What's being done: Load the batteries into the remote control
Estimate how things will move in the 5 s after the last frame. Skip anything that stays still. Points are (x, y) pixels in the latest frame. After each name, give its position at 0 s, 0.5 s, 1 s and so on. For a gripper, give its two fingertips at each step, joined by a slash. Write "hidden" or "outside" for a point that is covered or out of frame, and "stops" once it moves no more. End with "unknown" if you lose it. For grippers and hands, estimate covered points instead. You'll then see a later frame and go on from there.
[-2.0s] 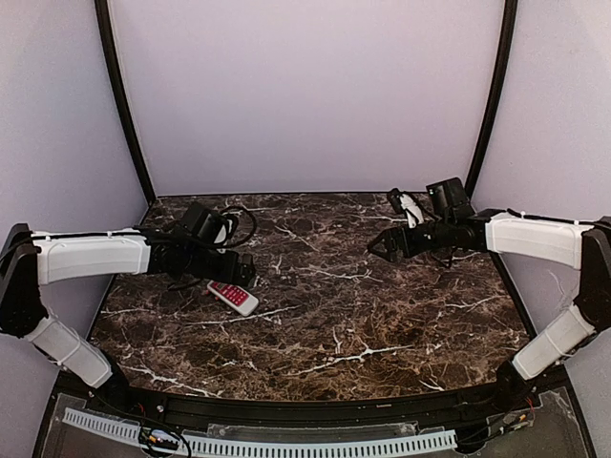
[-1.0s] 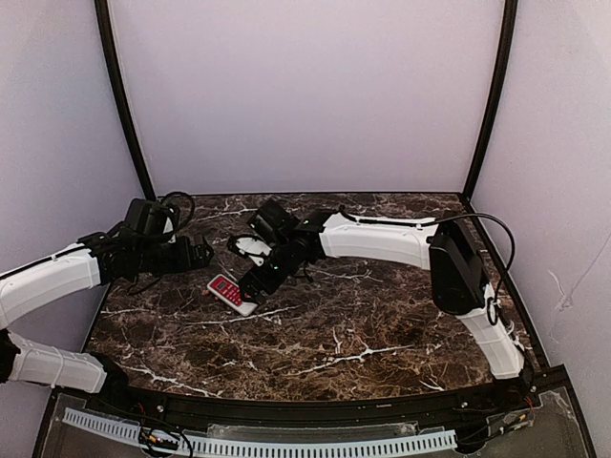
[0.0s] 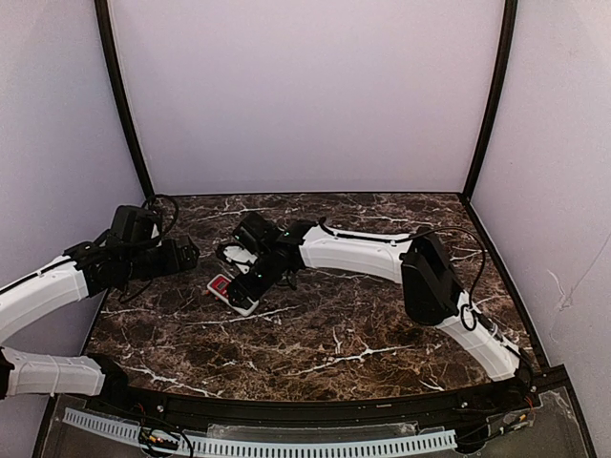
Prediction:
white remote control with red face: (233, 295) (233, 295) (233, 295) (233, 294) (244, 264) (276, 215) (291, 200) (300, 200) (305, 200) (304, 202) (300, 221)
white battery cover: hidden hidden hidden hidden hidden hidden hidden hidden (318, 232) (316, 233) (302, 251)
robot's left gripper: (164, 262)/(198, 251) (163, 264)/(197, 253) (163, 266)/(197, 255) (164, 268)/(198, 258) (161, 257)/(196, 247) (194, 211)/(212, 213) (258, 197)/(264, 217) (283, 179)/(290, 201) (294, 176)/(304, 192) (298, 177)/(306, 188) (298, 197)/(309, 209)
robot's right gripper: (232, 304)/(253, 284) (232, 309)/(251, 289) (230, 310)/(247, 289) (231, 305)/(244, 290) (235, 262)/(250, 249) (279, 211)/(284, 200) (306, 211)/(295, 198) (310, 215)/(297, 204) (311, 216)/(297, 204) (309, 215)/(296, 204) (318, 225)/(308, 208)

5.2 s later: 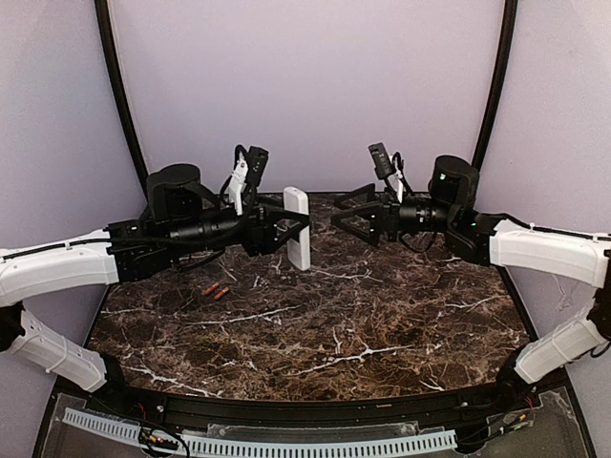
white remote control with red face: (298, 228) (298, 291) (304, 306) (310, 309) stops
white battery cover: (297, 257) (290, 313) (299, 326) (305, 326) stops
robot's left gripper: (293, 209)/(308, 220) (295, 276)/(314, 284) (299, 293)/(320, 296) (303, 294)/(325, 298) (306, 297)/(330, 302) (286, 274)/(322, 281) (254, 273)/(280, 300) (280, 300)/(289, 340) (298, 317)/(297, 349) (311, 317)/(309, 342) (312, 316)/(309, 336)
robot's right gripper: (331, 220)/(334, 203) (352, 247)/(372, 233) (361, 252)/(381, 238) (365, 255)/(384, 243) (374, 248)/(393, 238) (364, 249)/(382, 243) (333, 262)/(346, 257) (316, 284)/(325, 278) (314, 289)/(321, 284) stops

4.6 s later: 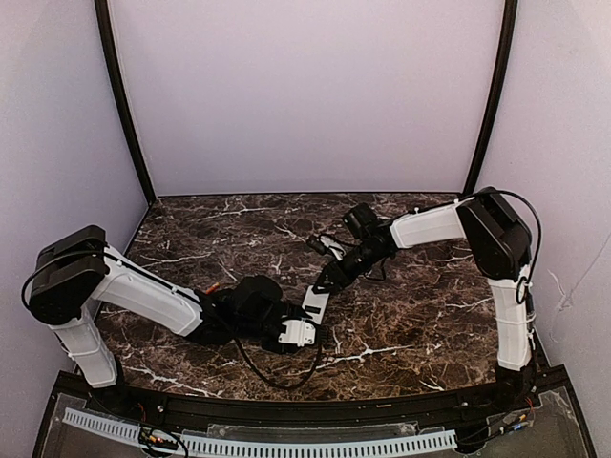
white battery cover: (310, 324) (309, 325) (309, 326) (307, 327) (306, 327) (306, 327) (306, 327) (306, 327) (306, 327) (304, 335) (299, 347)
robot's left gripper: (311, 318)/(308, 341) (312, 317)/(309, 335) (310, 323)/(308, 334) (311, 324)/(309, 333) (305, 329)/(304, 337) (300, 339)/(299, 346) (303, 325)/(300, 350) (306, 317)/(305, 338) (306, 324)/(305, 335) (305, 330)/(305, 336) (295, 338)/(294, 340)

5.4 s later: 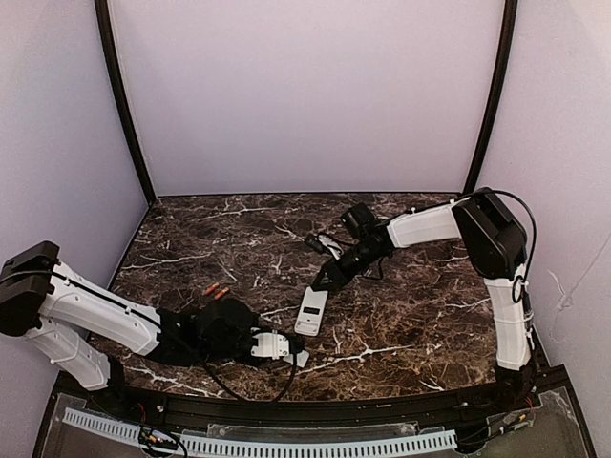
orange battery: (221, 293) hidden hidden hidden hidden hidden hidden (220, 294) hidden hidden (230, 282)
robot's left gripper: (279, 330)/(279, 333) (250, 275)/(263, 295) (220, 269)/(238, 281) (214, 280)/(231, 290) (216, 282)/(231, 290) (220, 289)/(232, 296) (217, 284)/(230, 291) (216, 284)/(228, 290) (220, 288)/(230, 294) (225, 289)/(231, 292) (230, 289)/(233, 291)
robot's right gripper: (314, 289)/(316, 287) (314, 290)/(317, 287) (318, 293)/(321, 290) (328, 304)/(332, 302) (332, 321)/(337, 317) (324, 291)/(331, 285) (323, 296)/(331, 291) (318, 299)/(324, 294) (314, 305)/(319, 301) stops

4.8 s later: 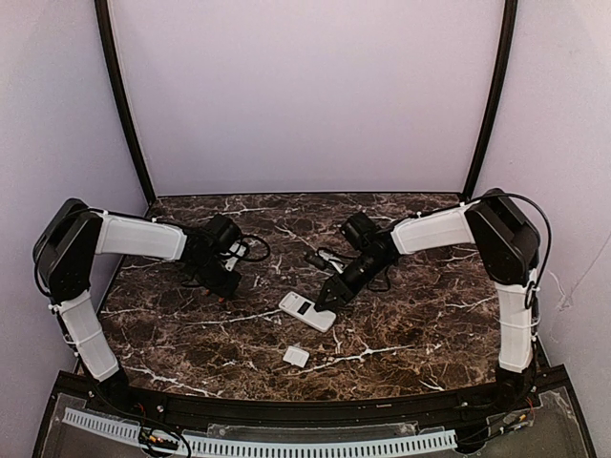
orange battery: (223, 297) (239, 264) (252, 233) (258, 219) (260, 222) (262, 227) (288, 261) (298, 291) hidden hidden hidden
robot's left gripper: (228, 289)/(231, 292) (239, 276)/(242, 277) (254, 218)/(256, 218) (253, 205)/(254, 205) (259, 210)/(259, 210) (257, 213)/(260, 213) (239, 206)/(259, 236) (280, 295)/(277, 320) (288, 308)/(281, 322) (292, 314)/(287, 322) (293, 319)/(289, 324)
robot's right gripper: (316, 309)/(322, 305) (314, 286)/(321, 280) (287, 241)/(292, 235) (267, 244)/(269, 239) (260, 238)/(261, 235) (261, 240)/(262, 239) (295, 277)/(295, 277) (306, 306)/(307, 305) (299, 329)/(300, 329) (296, 336)/(297, 335) (295, 336)/(296, 335)

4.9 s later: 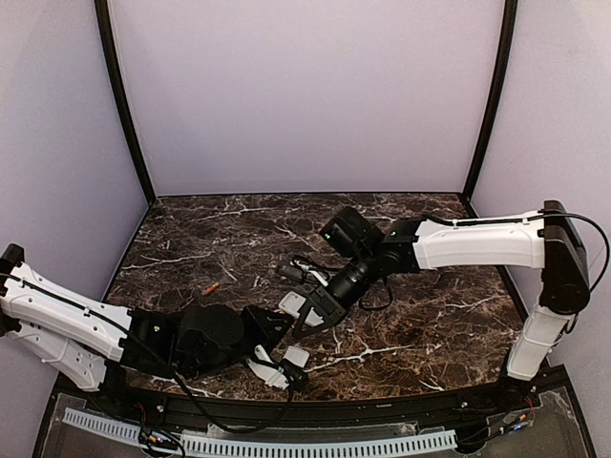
robot's left gripper: (293, 318)/(289, 324) (293, 318)/(290, 322) (275, 274)/(277, 280) (275, 276)/(279, 279) (283, 287)/(286, 289) (288, 289)/(291, 292) (292, 288)/(295, 291) (301, 284)/(304, 287) (300, 286)/(303, 290) stops
robot's right gripper: (295, 336)/(296, 335) (293, 331)/(300, 325) (333, 275)/(346, 272) (319, 293)/(330, 290) (314, 294)/(321, 293) (313, 305)/(319, 305) (314, 309)/(320, 308) (323, 291)/(330, 292) stops

